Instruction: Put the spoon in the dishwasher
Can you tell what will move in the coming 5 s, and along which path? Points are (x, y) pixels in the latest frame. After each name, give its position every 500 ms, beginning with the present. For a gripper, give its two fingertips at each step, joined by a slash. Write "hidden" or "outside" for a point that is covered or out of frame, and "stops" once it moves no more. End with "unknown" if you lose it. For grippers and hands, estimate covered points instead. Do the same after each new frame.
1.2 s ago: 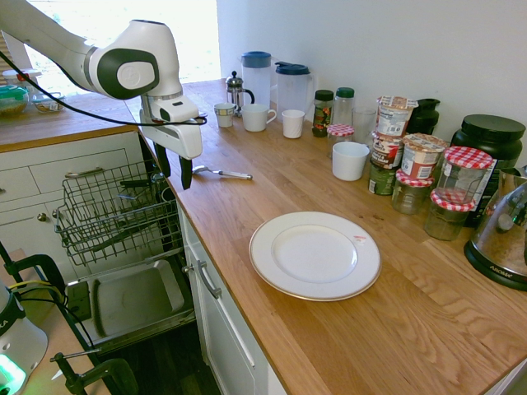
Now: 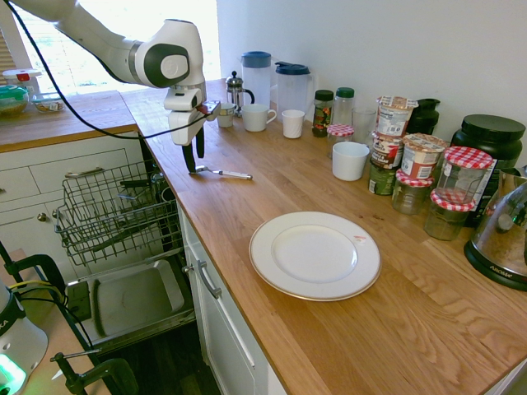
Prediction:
metal spoon: (220, 173) (220, 173) (220, 173) (220, 173) (220, 173) (219, 173) (210, 171) (163, 169) (118, 174) (94, 180) (98, 192)
gripper: (194, 169)/(202, 156) (202, 174)/(215, 162) (207, 177)/(218, 166) (208, 177)/(220, 166) (213, 176)/(221, 168) (213, 176)/(218, 172) (204, 170)/(204, 170) (156, 137)/(157, 137) (108, 149)/(108, 149) (91, 179)/(91, 179) (96, 194)/(95, 194)

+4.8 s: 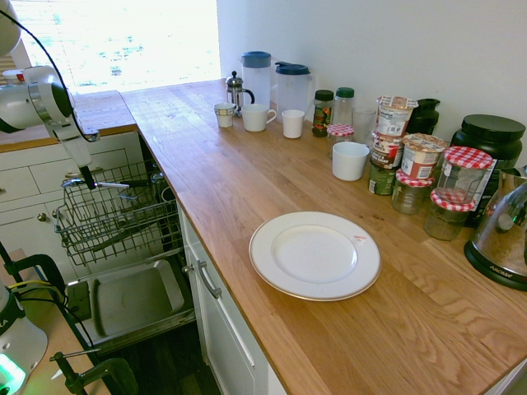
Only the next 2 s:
metal spoon: (95, 184) (103, 206) (111, 221) (114, 228) (114, 235)
gripper: (92, 184)/(91, 184) (101, 207)/(101, 206) (108, 224)/(108, 223) (113, 227)/(113, 226) (115, 227)/(113, 225)

